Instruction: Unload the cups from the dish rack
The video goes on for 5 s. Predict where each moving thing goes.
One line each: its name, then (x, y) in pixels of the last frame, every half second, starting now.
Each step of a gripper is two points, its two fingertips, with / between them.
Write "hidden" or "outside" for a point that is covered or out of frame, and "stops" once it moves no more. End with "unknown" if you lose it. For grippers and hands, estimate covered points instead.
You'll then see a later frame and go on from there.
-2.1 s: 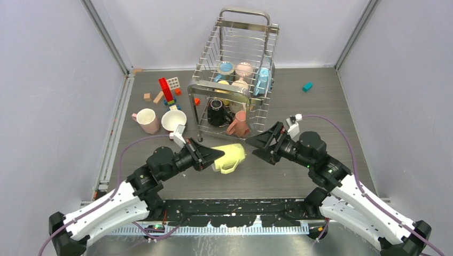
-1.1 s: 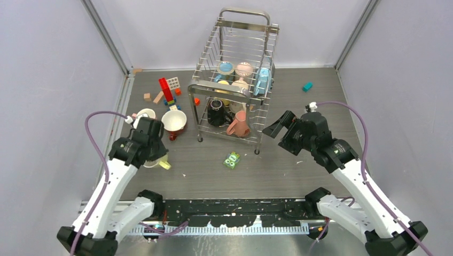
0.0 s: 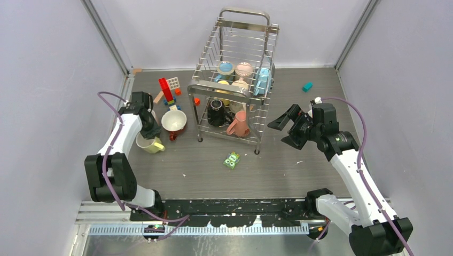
robot's left gripper: (156, 137)/(157, 137) (154, 135)/(160, 132) (152, 132)/(167, 123) (169, 147)/(185, 140) (199, 152)/(215, 153) (218, 140)/(234, 144) (225, 128)/(238, 135) (227, 125)/(236, 130) (232, 127)/(235, 129) (233, 127)/(236, 128) (230, 128)/(232, 130)
robot's right gripper: (269, 125)/(282, 139) (269, 125)/(281, 138) (268, 121)/(281, 135) (266, 114)/(278, 128) stops

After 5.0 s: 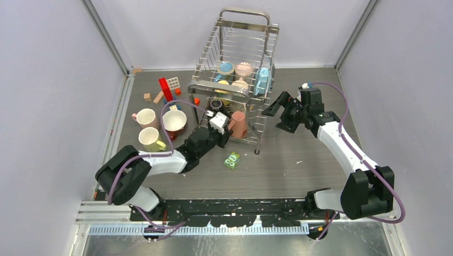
salmon pink mug: (238, 124) (235, 123) (230, 126) (222, 134) (215, 145) (211, 146) (211, 144) (211, 142) (210, 143) (218, 150) (243, 160)
robot's left gripper: (229, 128)/(232, 130) (227, 126)/(230, 127) (222, 128)/(224, 129) (215, 141)/(217, 142) (207, 150)/(209, 150) (206, 152)/(207, 151) (208, 151)/(208, 149) (208, 150)/(208, 148) (206, 149)/(206, 146) (198, 163)/(199, 151) (188, 160)/(203, 154)
robot's right gripper: (263, 113)/(277, 125) (264, 112)/(277, 124) (267, 116)/(280, 128) (265, 133)/(278, 143) (240, 153)/(256, 160) (222, 149)/(236, 156) (215, 143)/(225, 148) (213, 142)/(218, 145) (210, 140)/(211, 140) (212, 146)/(213, 146) (240, 157)/(241, 158)

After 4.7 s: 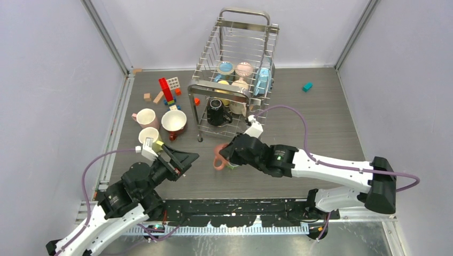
salmon pink mug: (226, 155) (259, 165) (284, 145) (299, 121) (296, 104) (293, 103) stops
robot's left gripper: (191, 164)/(198, 154) (187, 155)/(204, 152) (187, 148)/(206, 145) (189, 146)/(206, 143) (190, 143)/(207, 141) stops
robot's right gripper: (222, 152)/(224, 153) (252, 162)/(254, 163) (283, 148)/(285, 149) (292, 113)/(294, 114) (290, 99)/(291, 100) (288, 98)/(291, 100) (285, 95)/(294, 101) (282, 84)/(298, 95) (275, 85)/(291, 95) (252, 97)/(268, 100) (243, 104)/(257, 106)

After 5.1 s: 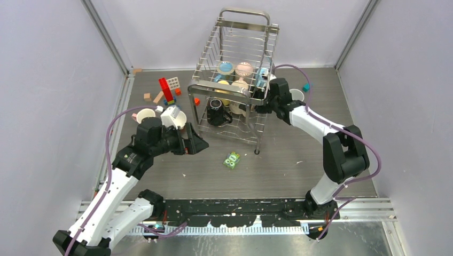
tall cream patterned mug: (240, 98) (240, 98) (240, 98) (242, 98) (244, 98) (250, 100) (255, 103) (260, 104) (273, 107) (289, 110) (284, 123)
robot's left gripper: (192, 144)/(208, 144) (192, 144)/(208, 144) (192, 146)/(208, 145) (193, 147)/(208, 146) (193, 149)/(209, 147) (194, 150)/(209, 149) (194, 150)/(209, 149) (196, 149)/(210, 148) (199, 150)/(212, 148) (211, 158)/(224, 157) (216, 167)/(228, 164)
robot's right gripper: (240, 107)/(255, 108) (239, 111)/(250, 111) (240, 112)/(248, 112) (243, 112)/(248, 112) (249, 112)/(253, 111) (253, 114)/(257, 114) (256, 114)/(260, 114) (262, 115)/(266, 115) (271, 110)/(275, 111) (288, 116)/(292, 118) (290, 137)/(294, 139)

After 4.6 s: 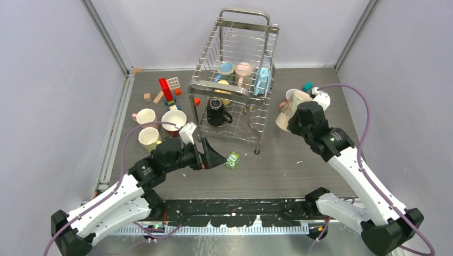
tall cream patterned mug: (293, 111) (281, 128) (268, 144) (256, 155) (244, 155) (237, 152) (234, 154) (230, 154) (222, 154) (206, 157) (189, 159)
robot's left gripper: (213, 160)/(226, 159) (217, 169)/(229, 165) (225, 173)/(231, 163) (224, 169)/(225, 157) (218, 167)/(218, 156) (219, 164)/(220, 154) (219, 160)/(219, 152) (218, 155)/(217, 150) (214, 151)/(214, 150) (202, 158)/(203, 157) (187, 157)/(189, 156)
robot's right gripper: (290, 121)/(295, 123) (287, 141)/(291, 143) (271, 158)/(275, 160) (252, 165)/(256, 167) (240, 162)/(243, 164) (234, 161)/(236, 163) (230, 161)/(231, 164) (226, 159)/(227, 162) (222, 157)/(223, 160) (221, 156)/(230, 169) (240, 147)/(254, 160)

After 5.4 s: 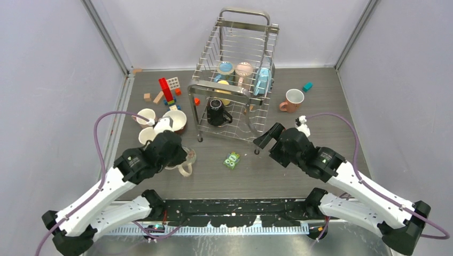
tall cream patterned mug: (180, 158) (177, 157) (175, 154) (171, 152) stops
robot's left gripper: (184, 153)/(185, 153) (185, 151)/(186, 151) (182, 147)/(183, 147) (179, 145)/(180, 145) (176, 145)/(177, 145) (176, 145)/(179, 145) (172, 138)/(183, 138) (169, 136)/(190, 133) (178, 140)/(197, 137) (183, 141)/(200, 138) (184, 142)/(201, 139)
robot's right gripper: (255, 141)/(271, 154) (261, 139)/(276, 152) (263, 136)/(277, 150) (262, 136)/(276, 149) (262, 136)/(276, 149) (262, 136)/(276, 149) (262, 131)/(277, 144) (261, 119)/(276, 130) (254, 107)/(267, 113) (238, 111)/(249, 113) (229, 118)/(238, 118)

